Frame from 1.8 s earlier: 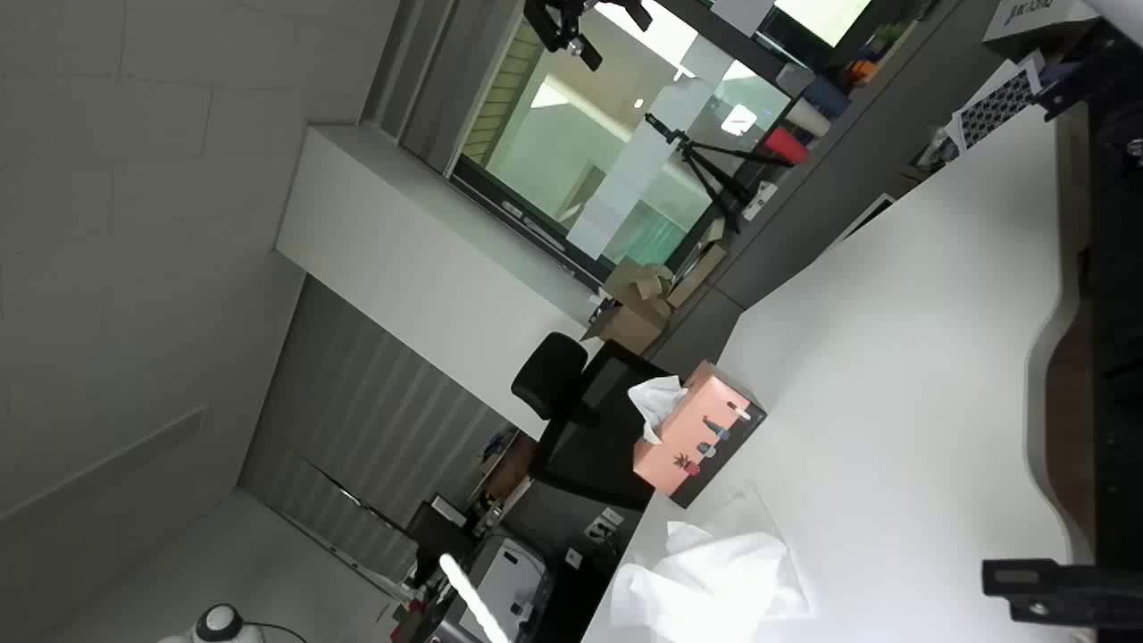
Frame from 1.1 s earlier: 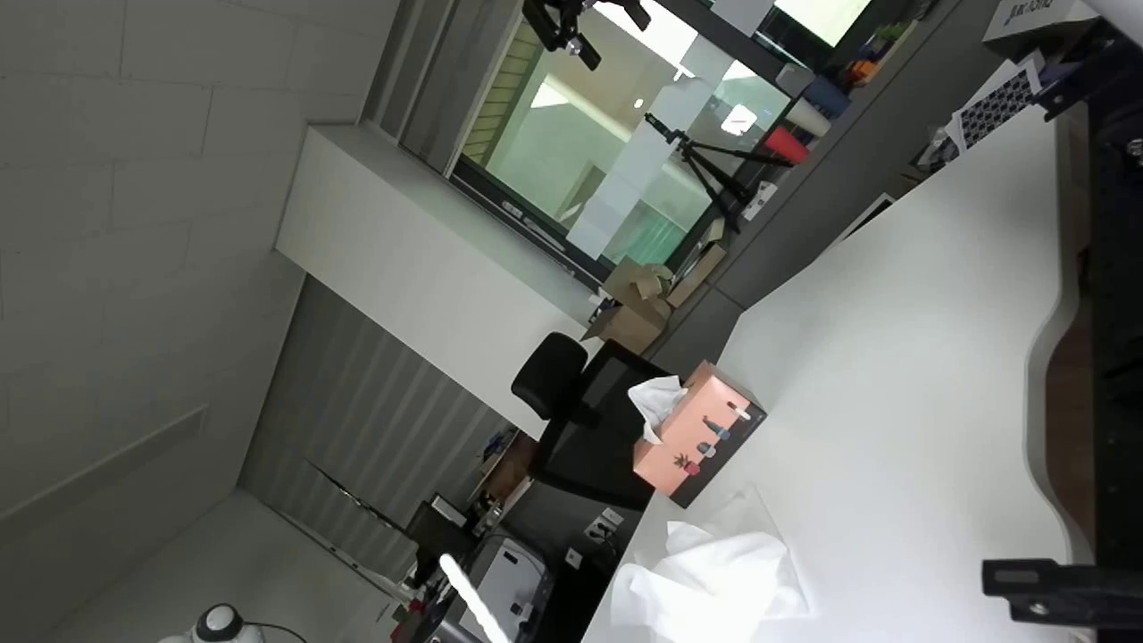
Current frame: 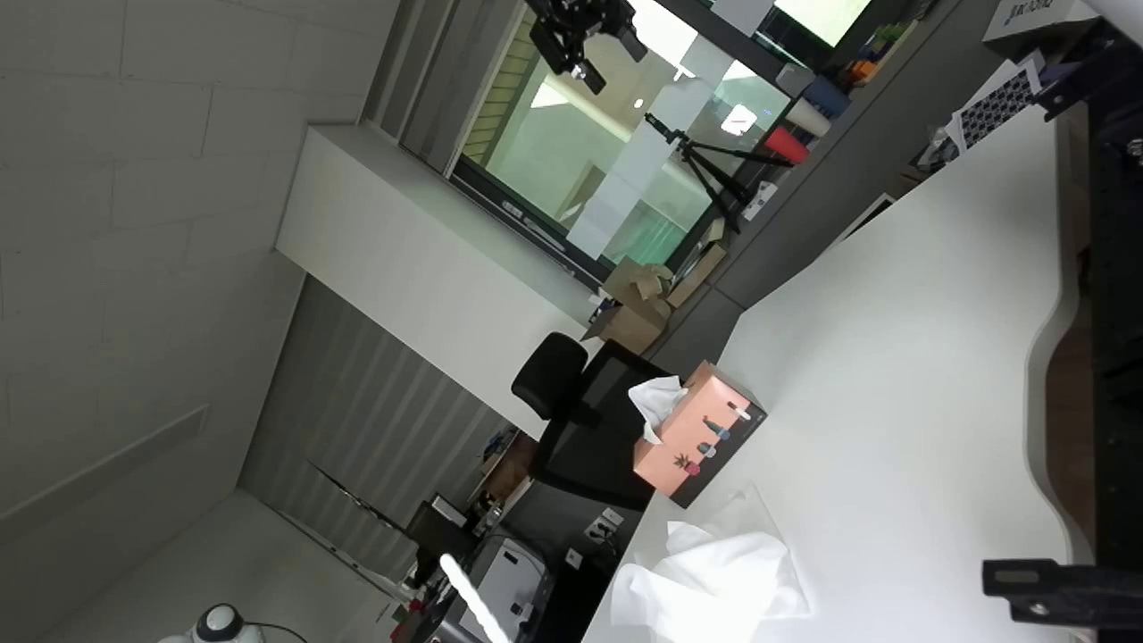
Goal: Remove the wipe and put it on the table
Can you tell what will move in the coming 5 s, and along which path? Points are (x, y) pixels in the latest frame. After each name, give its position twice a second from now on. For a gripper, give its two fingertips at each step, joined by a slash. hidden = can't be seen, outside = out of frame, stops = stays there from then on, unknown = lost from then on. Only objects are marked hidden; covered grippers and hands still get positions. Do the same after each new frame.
black robot gripper: (600, 91)/(641, 59) (623, 154)/(654, 123) (643, 209)/(664, 179) (643, 209)/(664, 179) (644, 228)/(660, 202) (663, 305)/(667, 291) (679, 359)/(675, 351) (679, 362)/(674, 355) (670, 382)/(667, 375) (664, 399)/(672, 383) (652, 400)/(660, 387)

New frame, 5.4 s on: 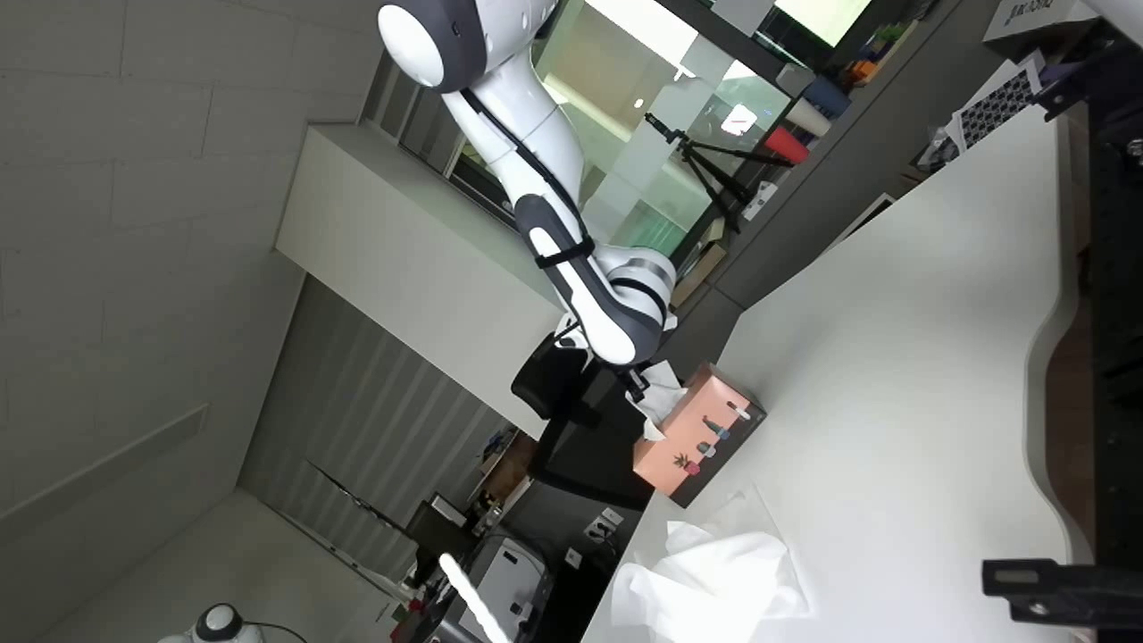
white tissue wipe: (655, 400) (639, 403) (614, 391) (595, 406) (625, 446) (677, 446) (693, 439) (709, 453) (733, 520) (739, 564) (744, 581)
black robot gripper: (641, 398)/(646, 389) (621, 400)/(623, 391) (579, 384)/(580, 377) (552, 395)/(553, 388) (575, 430)/(577, 423) (603, 415)/(602, 409) (604, 404)/(611, 396) (614, 415)/(623, 406) (640, 476)/(645, 468) (667, 552)/(661, 545) (685, 590)/(675, 582)

